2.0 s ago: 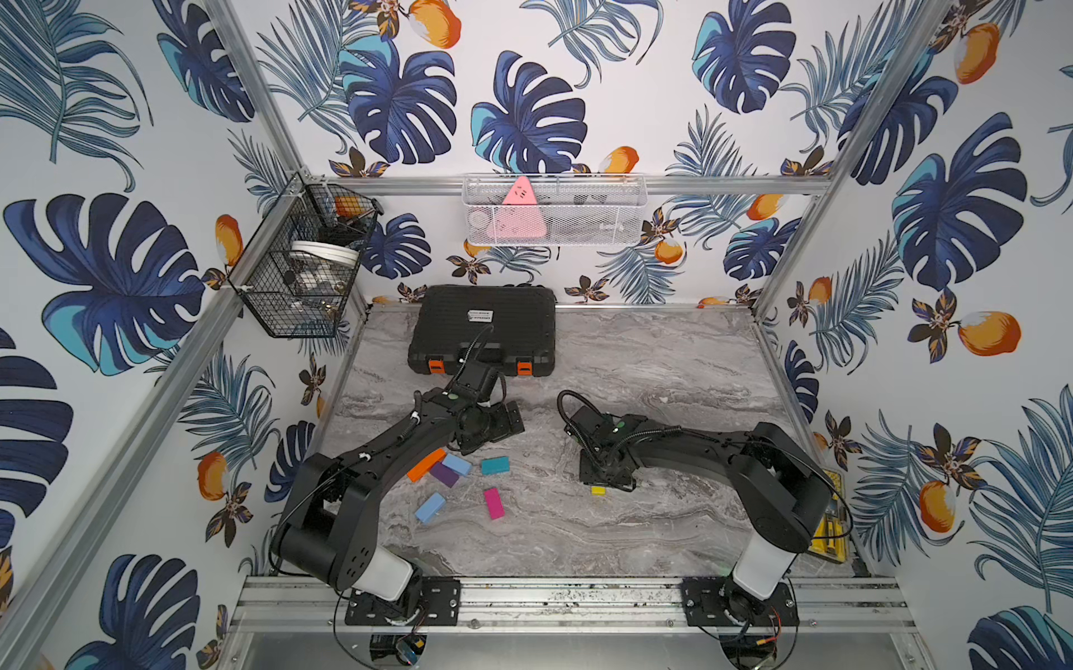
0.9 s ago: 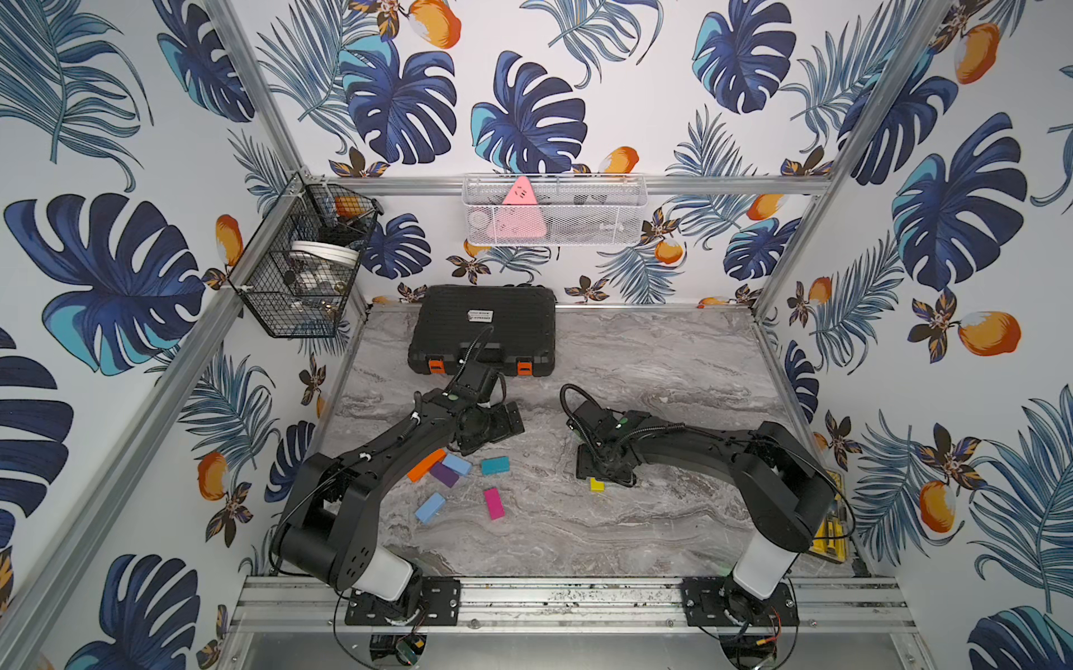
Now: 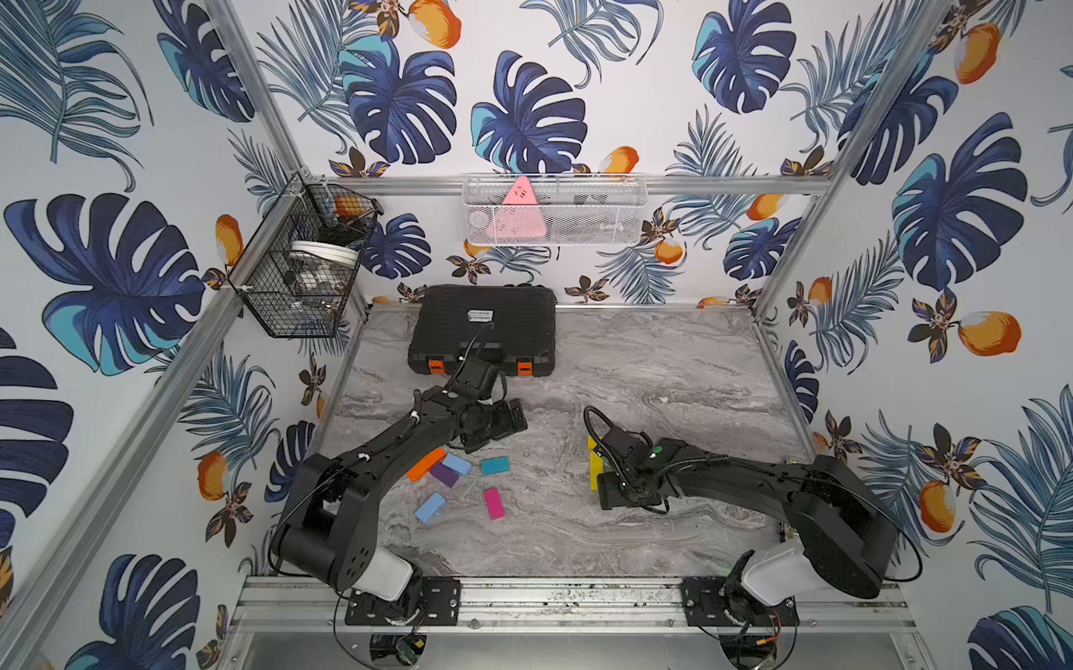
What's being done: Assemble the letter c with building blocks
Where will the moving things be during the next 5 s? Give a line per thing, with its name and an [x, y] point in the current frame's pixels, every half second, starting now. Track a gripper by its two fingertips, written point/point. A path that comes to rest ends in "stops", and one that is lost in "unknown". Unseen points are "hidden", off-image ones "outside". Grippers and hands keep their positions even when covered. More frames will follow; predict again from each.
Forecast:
left gripper: [526, 427]/[518, 400] [526, 427]/[518, 400] [526, 427]/[518, 400] [526, 427]/[518, 400] [526, 427]/[518, 401] [526, 429]/[518, 402] [521, 426]/[512, 400] [496, 413]/[484, 389] [471, 400]/[456, 378] [456, 393]/[440, 373] [458, 395]/[441, 375]
right gripper: [602, 508]/[600, 476] [600, 504]/[599, 474] [600, 502]/[599, 472] [600, 501]/[599, 470] [600, 490]/[600, 461] [597, 457]/[602, 429] [581, 468]/[588, 439] [546, 486]/[546, 458] [511, 505]/[503, 476] [490, 518]/[478, 490] [491, 522]/[478, 495]

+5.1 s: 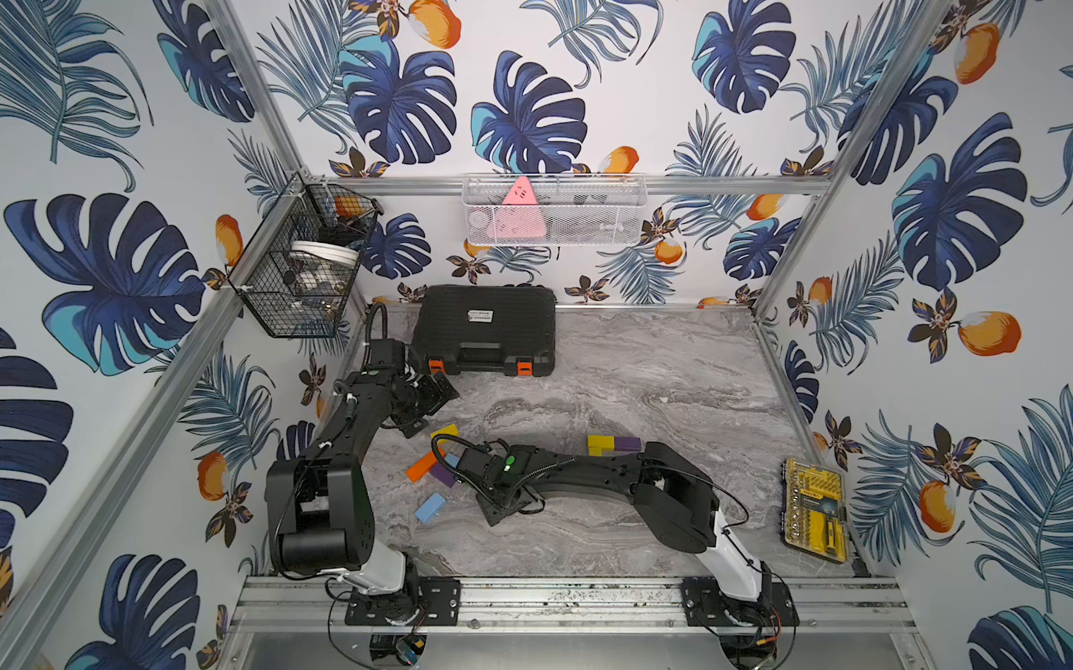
left gripper: [458, 395]/[441, 375] [469, 399]/[452, 378] [516, 409]/[504, 385] [552, 418]/[543, 393] [564, 424]/[556, 397] stops
right gripper: [491, 523]/[478, 496] [516, 520]/[505, 494] [608, 495]/[606, 466] [630, 495]/[636, 467] [632, 502]/[640, 475] [645, 508]/[649, 477] [624, 500]/[634, 472] [609, 488]/[617, 459] [611, 494]/[613, 464] stops

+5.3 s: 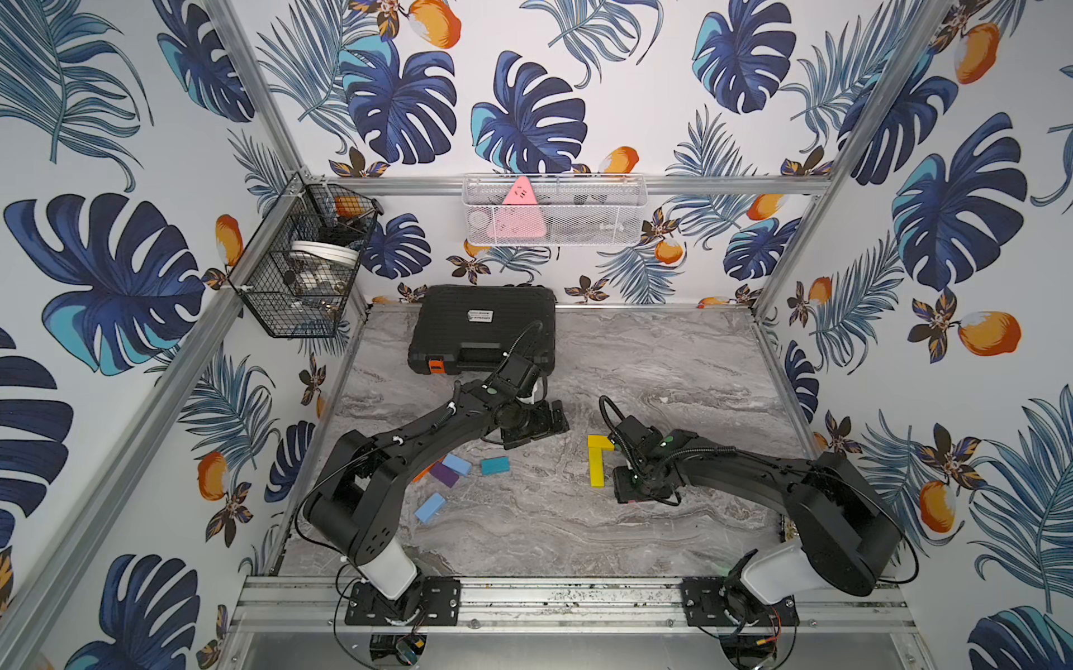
left gripper: [567, 429]/[560, 400] [565, 432]/[558, 403] [564, 432]/[557, 404] [564, 432]/[557, 404] [565, 432]/[558, 404] [565, 432]/[558, 404] [565, 432]/[558, 404] [565, 432]/[558, 404] [565, 432]/[558, 404] [560, 429]/[553, 401] [494, 390]/[478, 370]
right gripper: [617, 501]/[614, 469] [601, 516]/[597, 484] [588, 512]/[588, 481] [585, 509]/[585, 479] [583, 506]/[583, 477] [582, 503]/[583, 475] [582, 502]/[583, 474] [582, 501]/[583, 473] [582, 499]/[582, 472] [575, 497]/[575, 467] [529, 471]/[526, 441]

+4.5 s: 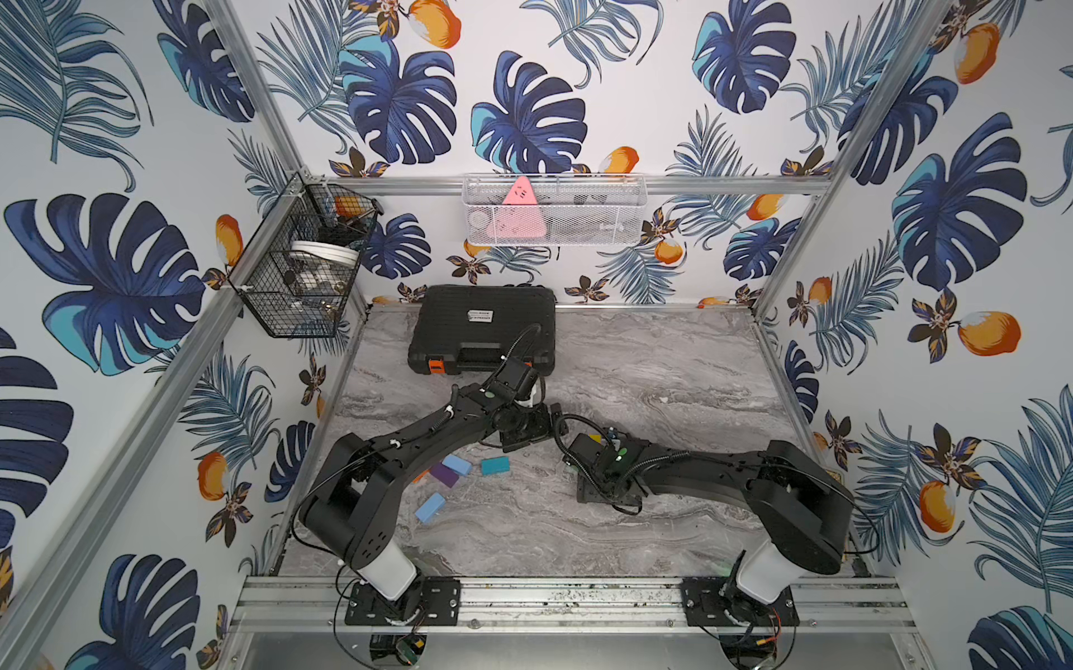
left gripper: [565, 432]/[558, 404] [496, 390]/[480, 370] [469, 389]/[451, 370] [454, 389]/[436, 370] [457, 391]/[439, 373] [499, 396]/[482, 375] [524, 405]/[509, 382] [542, 415]/[530, 390] [560, 425]/[551, 399] stops
right gripper: [578, 499]/[578, 469] [531, 471]/[528, 441] [493, 475]/[490, 446] [475, 476]/[472, 450] [494, 476]/[490, 451] [597, 469]/[601, 445] [626, 475]/[631, 451] [631, 485]/[635, 459] [636, 495]/[640, 467] [633, 497]/[635, 468] [627, 496]/[629, 466]

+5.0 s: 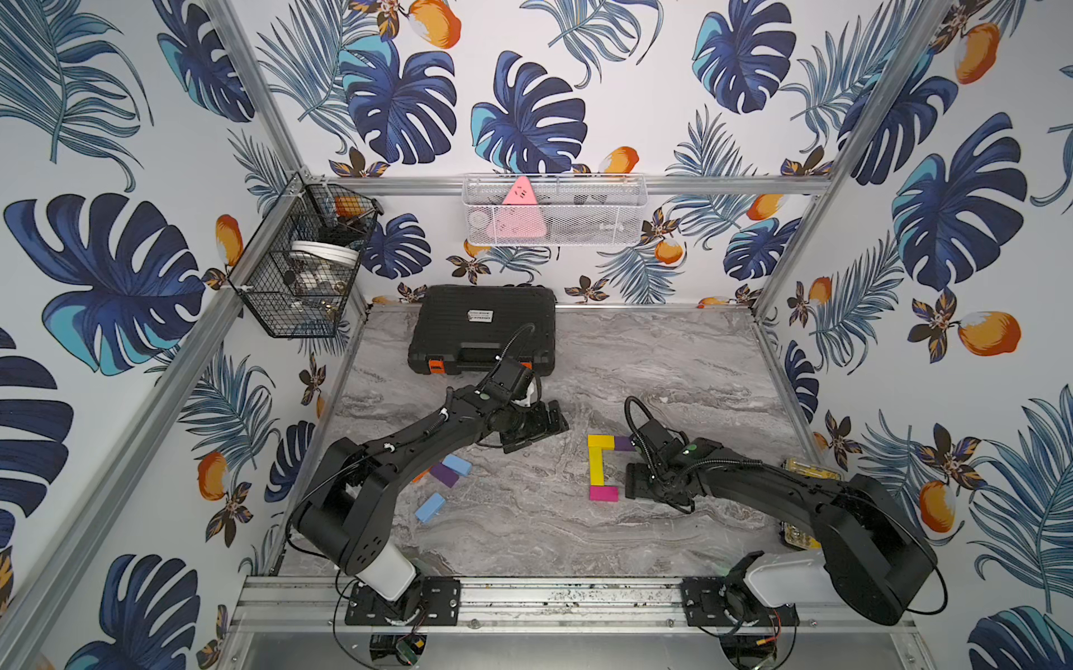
left gripper: [565, 429]/[557, 402] [568, 427]/[558, 400] [568, 427]/[558, 400] [569, 427]/[559, 400] [573, 431]/[563, 404] [579, 440]/[569, 413] [583, 451]/[573, 424] stops

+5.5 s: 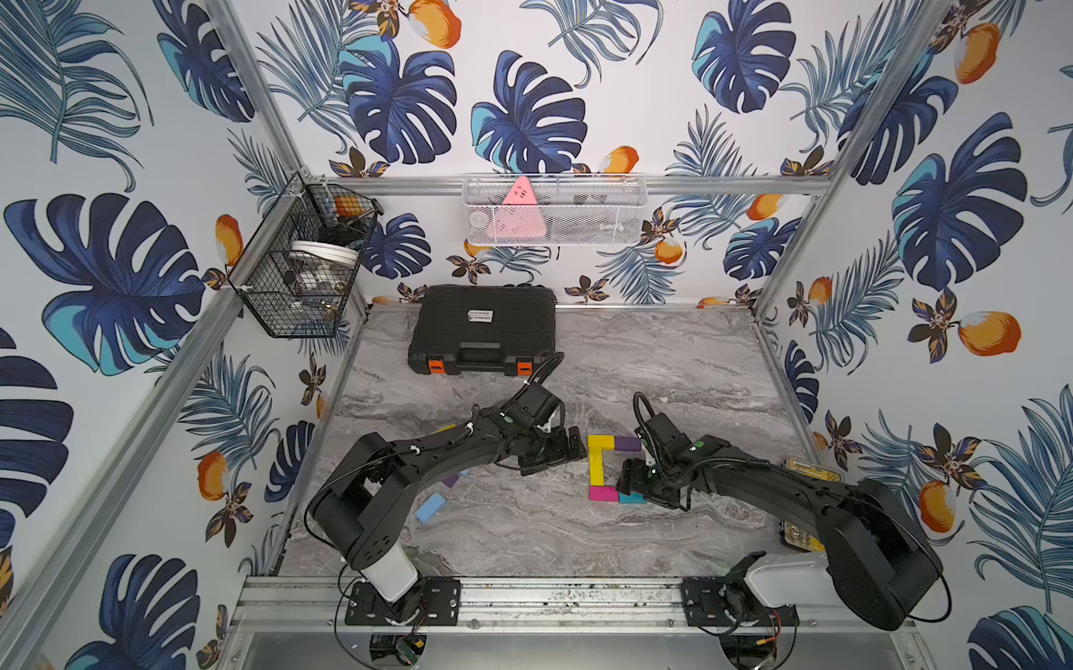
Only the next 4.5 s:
light blue block: hidden hidden hidden hidden [456, 464] [456, 464] [456, 464] [456, 464] [460, 461] [485, 456]
left gripper: [587, 456]/[577, 429] [587, 456]/[577, 429] [587, 456]/[577, 428] [588, 454]/[578, 427] [578, 425]/[567, 399] [481, 394]/[464, 374] [447, 395]/[429, 375] stops
right gripper: [617, 489]/[625, 461] [616, 489]/[624, 461] [615, 489]/[624, 461] [615, 489]/[624, 461] [617, 447]/[630, 419] [553, 439]/[553, 409] [484, 480]/[471, 454] [470, 497]/[454, 477] [474, 487]/[457, 468] [500, 484]/[483, 464]

